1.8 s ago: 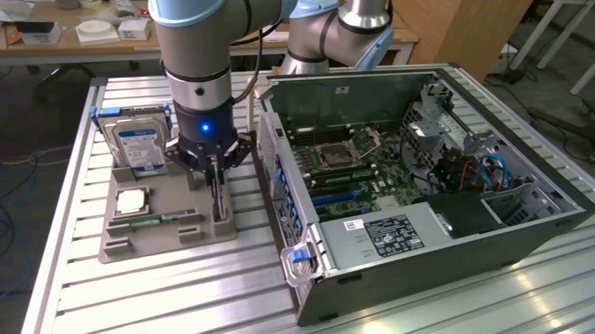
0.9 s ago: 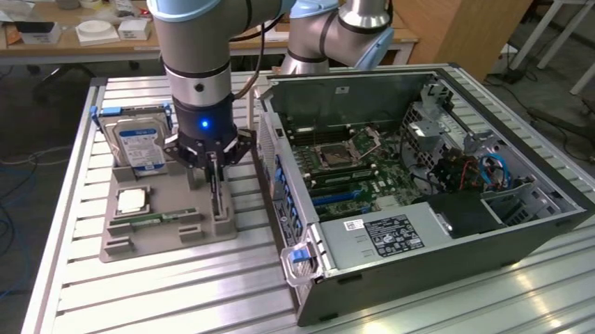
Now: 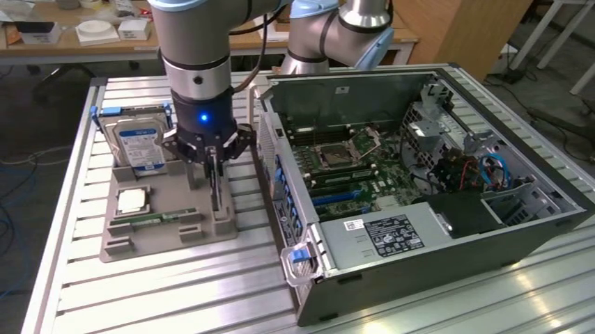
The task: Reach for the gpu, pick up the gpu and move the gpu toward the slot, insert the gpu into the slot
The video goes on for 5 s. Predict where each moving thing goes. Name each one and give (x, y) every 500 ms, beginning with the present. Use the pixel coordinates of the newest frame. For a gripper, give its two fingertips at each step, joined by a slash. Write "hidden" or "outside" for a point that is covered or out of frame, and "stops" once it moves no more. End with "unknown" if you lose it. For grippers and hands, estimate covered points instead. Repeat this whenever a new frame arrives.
graphics card: (215, 177) (214, 175) (213, 172) (213, 170) (213, 167) (212, 164) (212, 161) (211, 158) (211, 155) (210, 151) (210, 147)
gripper: (220, 175)/(210, 176) (220, 173)/(210, 174) (219, 170)/(209, 171) (219, 167)/(209, 168) (219, 164)/(208, 165) (218, 161)/(208, 162) (218, 158)/(207, 159) (217, 154)/(207, 155) (217, 153)/(206, 154) (216, 149)/(206, 150) (215, 143)/(205, 145)

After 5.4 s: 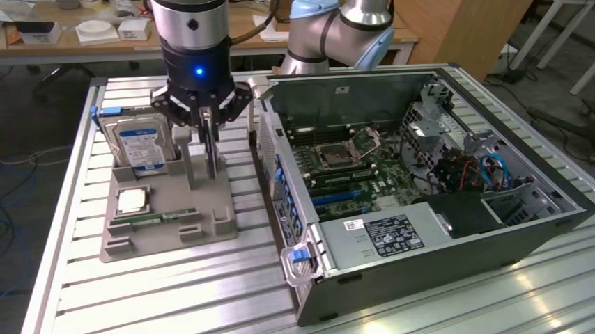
graphics card: (209, 144) (209, 141) (209, 137) (209, 133) (208, 126) (207, 118) (205, 111) (204, 105) (204, 100) (203, 94) (202, 89)
gripper: (215, 140)/(204, 141) (214, 137)/(204, 138) (214, 135)/(203, 136) (214, 133)/(203, 134) (213, 126)/(202, 127) (212, 118)/(201, 119) (211, 111)/(200, 112) (211, 104)/(199, 105) (210, 99)/(198, 99) (209, 92)/(197, 93) (209, 88)/(196, 88)

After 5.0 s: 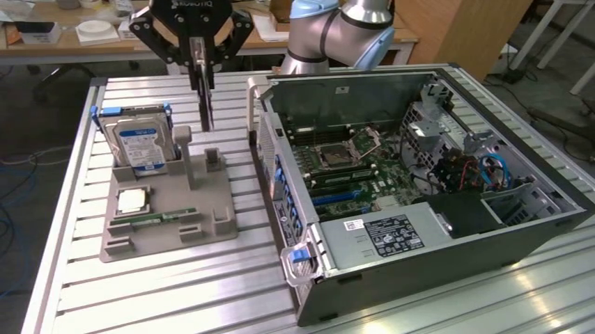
graphics card: (202, 89) (210, 87) (218, 86) (227, 84) (235, 83) (241, 83) (247, 83) (252, 83) (258, 83) (264, 83) (269, 83)
gripper: (209, 88)/(196, 88) (209, 84)/(196, 85) (217, 83)/(205, 84) (228, 82)/(216, 83) (238, 82)/(226, 82) (244, 82)/(232, 82) (248, 84)/(236, 85) (254, 84)/(242, 84) (261, 84)/(249, 84) (265, 83)/(253, 84) (268, 83)/(256, 84)

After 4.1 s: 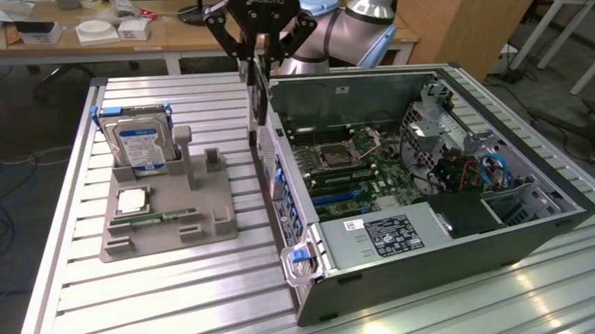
graphics card: (259, 83) (265, 83) (270, 83) (275, 83) (281, 83) (288, 83) (295, 83) (303, 83) (310, 83) (319, 83) (327, 82)
gripper: (262, 84)/(250, 84) (266, 83)/(254, 84) (268, 83)/(257, 83) (273, 83)/(262, 84) (280, 83)/(269, 84) (290, 83)/(279, 83) (298, 83)/(287, 83) (306, 82)/(295, 83) (314, 82)/(303, 83) (321, 82)/(311, 83) (329, 82)/(319, 83)

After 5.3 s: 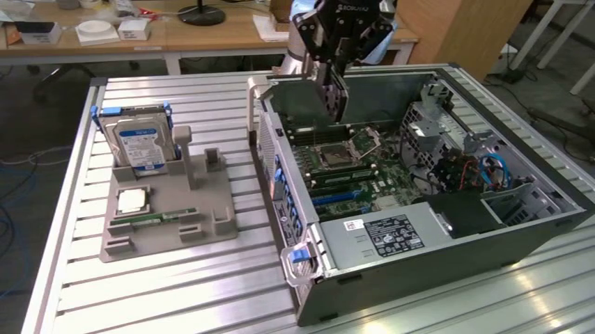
graphics card: (331, 82) (338, 81) (345, 81) (352, 80) (359, 79) (366, 79) (371, 79) stops
gripper: (334, 82)/(324, 83) (341, 82)/(331, 83) (349, 82)/(339, 83) (356, 82)/(347, 82) (364, 82)/(354, 82) (372, 81)/(362, 82) (379, 81)/(370, 82) stops

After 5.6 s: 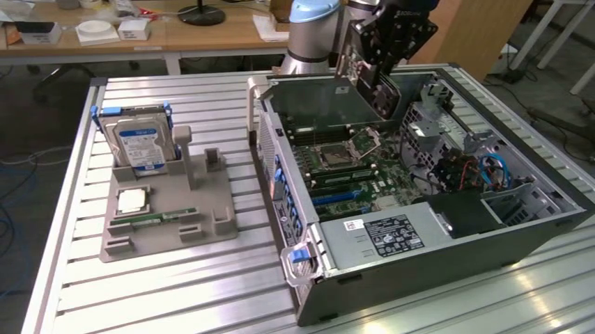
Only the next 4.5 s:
graphics card: (371, 79) (370, 79) (369, 80) (367, 80) (366, 80) (365, 81) (363, 82) stops

